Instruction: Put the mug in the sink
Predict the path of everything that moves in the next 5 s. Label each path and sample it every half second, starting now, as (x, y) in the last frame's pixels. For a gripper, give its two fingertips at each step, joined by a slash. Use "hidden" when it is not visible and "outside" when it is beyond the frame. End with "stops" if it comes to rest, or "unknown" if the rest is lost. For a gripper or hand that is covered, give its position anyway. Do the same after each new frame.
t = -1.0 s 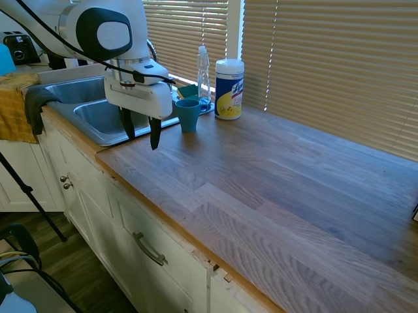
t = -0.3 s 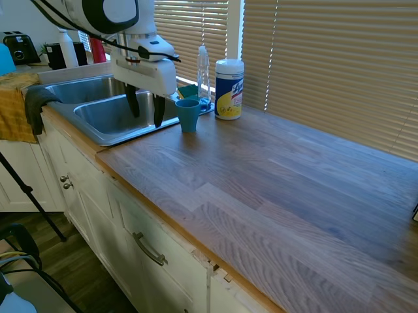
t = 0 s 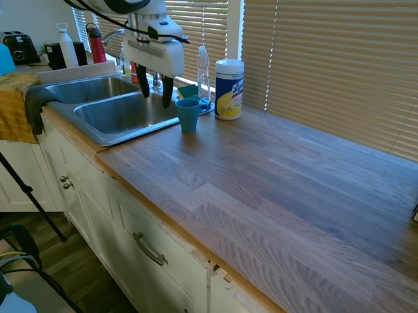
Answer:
teal mug: (188, 115) (188, 115) (188, 115) (188, 115) (187, 115) (186, 115) (169, 105) (144, 90) (133, 97) (138, 117) (141, 128)
robot gripper: (147, 98)/(166, 108) (176, 90)/(190, 100) (189, 106)/(201, 115) (190, 113)/(201, 123) (190, 117)/(198, 124) (190, 119)/(194, 122) (173, 109)/(176, 111) (148, 93)/(152, 95) (138, 100)/(141, 102) (143, 120)/(146, 122) (146, 129)/(150, 131)

